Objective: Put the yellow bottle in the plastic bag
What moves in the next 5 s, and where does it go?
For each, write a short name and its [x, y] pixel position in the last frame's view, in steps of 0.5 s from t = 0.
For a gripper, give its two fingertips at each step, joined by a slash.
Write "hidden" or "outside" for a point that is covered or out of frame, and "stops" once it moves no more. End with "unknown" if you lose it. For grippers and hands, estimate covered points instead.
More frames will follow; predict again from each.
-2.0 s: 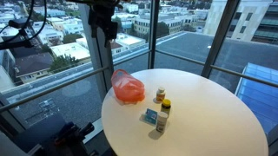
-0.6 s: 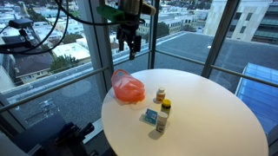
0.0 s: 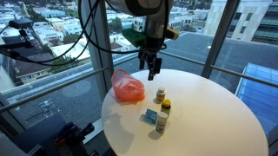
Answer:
yellow-capped bottle: [165, 108] [165, 108] [165, 108] [165, 108] [165, 108] [165, 108] [166, 109] [165, 105] [158, 91] [151, 78] [150, 77]
gripper: [149, 80]/[141, 70] [159, 90]/[151, 79] [161, 90]/[153, 80] [166, 97]/[158, 86] [168, 105]/[160, 94] [169, 109]/[162, 99] [168, 107]/[164, 102] [167, 102]/[163, 97] [160, 88]/[156, 84] [154, 75]/[149, 72] [152, 74]/[148, 71]

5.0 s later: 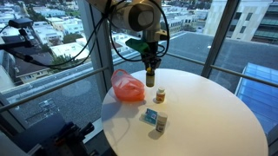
yellow-capped bottle: [150, 77] [149, 77] [144, 73] [138, 74] [133, 75] [127, 77] [128, 78] [129, 80] [129, 82] stops
gripper: [152, 74]/[148, 71] [152, 74]/[147, 71] [146, 70]/[142, 67] [137, 67]/[133, 65] [132, 69]/[127, 67] [128, 73]/[124, 71] [130, 75]/[126, 73] [132, 77]/[127, 75] [132, 79]/[128, 77] [135, 78]/[126, 74] [136, 73]/[125, 70]

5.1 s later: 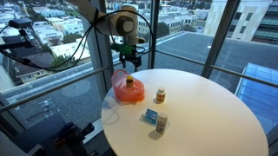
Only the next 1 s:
gripper: [136, 72]/[125, 68] [136, 66]/[125, 63] [130, 62]/[119, 58]

